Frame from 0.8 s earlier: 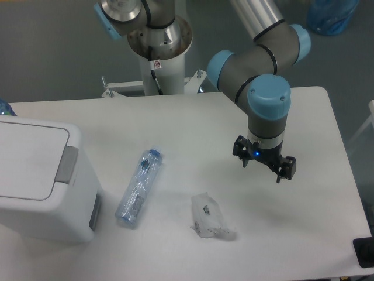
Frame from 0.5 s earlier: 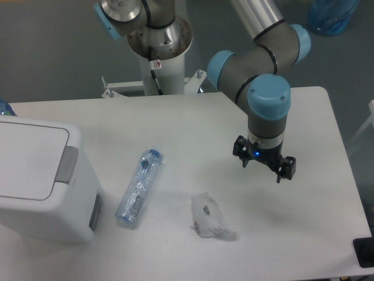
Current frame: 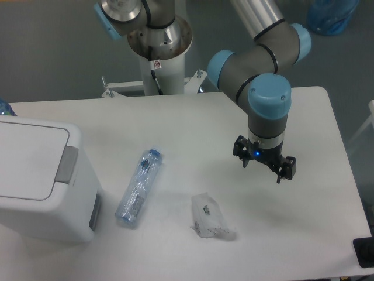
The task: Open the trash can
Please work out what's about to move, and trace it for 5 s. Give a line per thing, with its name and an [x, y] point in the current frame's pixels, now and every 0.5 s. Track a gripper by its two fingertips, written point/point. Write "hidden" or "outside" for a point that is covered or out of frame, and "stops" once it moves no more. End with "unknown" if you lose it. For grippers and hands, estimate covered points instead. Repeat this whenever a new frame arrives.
gripper: [279, 178]/[248, 164] [273, 181]/[239, 171] [263, 189]/[225, 185] [220, 188]/[177, 186] [142, 183]/[95, 175] [124, 179]/[79, 170] [116, 178]/[71, 170] [115, 179]/[71, 171] [115, 180]/[70, 172] [134, 179]/[88, 172] [205, 183]/[165, 178]

